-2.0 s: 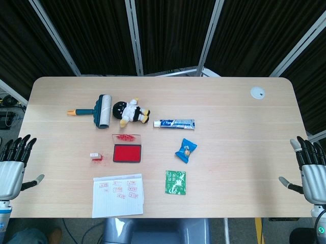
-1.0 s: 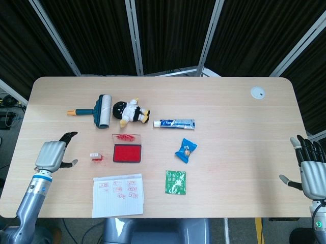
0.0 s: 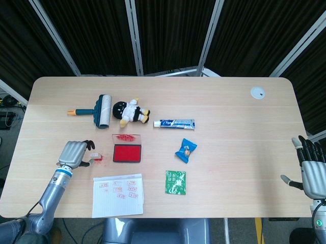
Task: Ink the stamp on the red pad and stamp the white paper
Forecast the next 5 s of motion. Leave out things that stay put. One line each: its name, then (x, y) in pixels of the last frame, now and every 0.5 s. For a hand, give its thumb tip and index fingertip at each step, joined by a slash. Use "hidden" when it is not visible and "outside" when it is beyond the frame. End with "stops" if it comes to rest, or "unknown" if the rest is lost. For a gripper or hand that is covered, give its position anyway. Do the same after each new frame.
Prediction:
small white and red stamp: (96, 157) (96, 157) (96, 157) (96, 157) (97, 156) (100, 153) (115, 153) (121, 153) (123, 153) stops
left robot hand: (93, 160)/(94, 148) (94, 159)/(95, 149) (95, 158)/(95, 151) (96, 157)/(96, 152) (96, 157)/(97, 152) (100, 155)/(100, 149) (115, 155)/(116, 149) (121, 155)/(122, 149) (124, 155)/(125, 149) stops
right robot hand: (282, 176)/(293, 139) (282, 176)/(293, 139) (282, 176)/(293, 139) (282, 176)/(294, 139) (282, 175)/(294, 138) (282, 175)/(294, 138) (286, 174)/(299, 137) (288, 173)/(302, 137) stops

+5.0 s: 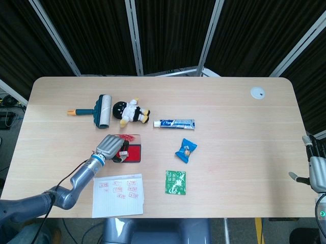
small white and red stamp: (124, 155) (123, 155) (116, 173) (111, 192) (110, 195) (109, 196) (109, 196) (109, 196) (109, 193) (115, 195) (127, 200)
left robot hand: (125, 157)/(125, 151) (124, 157)/(124, 151) (116, 176)/(118, 170) (110, 194)/(113, 189) (110, 198)/(112, 193) (109, 199)/(112, 193) (109, 199)/(112, 194) (109, 199)/(112, 194) (109, 197)/(111, 191) (115, 198)/(117, 193) (127, 203)/(130, 198)

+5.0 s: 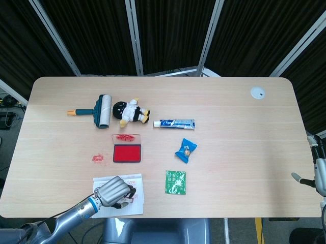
small white and red stamp: (127, 200) (131, 203) (131, 205) (131, 205) (131, 205) (130, 199) (117, 180) (99, 164) (95, 159) stops
left robot hand: (127, 203)/(130, 198) (131, 206)/(134, 201) (132, 208)/(134, 203) (132, 208)/(134, 203) (132, 208)/(134, 203) (131, 202)/(134, 196) (118, 184)/(120, 178) (100, 167)/(101, 161) (96, 162)/(96, 156) stops

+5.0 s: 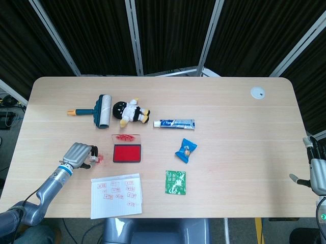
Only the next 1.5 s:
left robot hand: (94, 163)/(96, 157) (94, 161)/(97, 155) (92, 165)/(95, 155) (88, 163)/(91, 148)

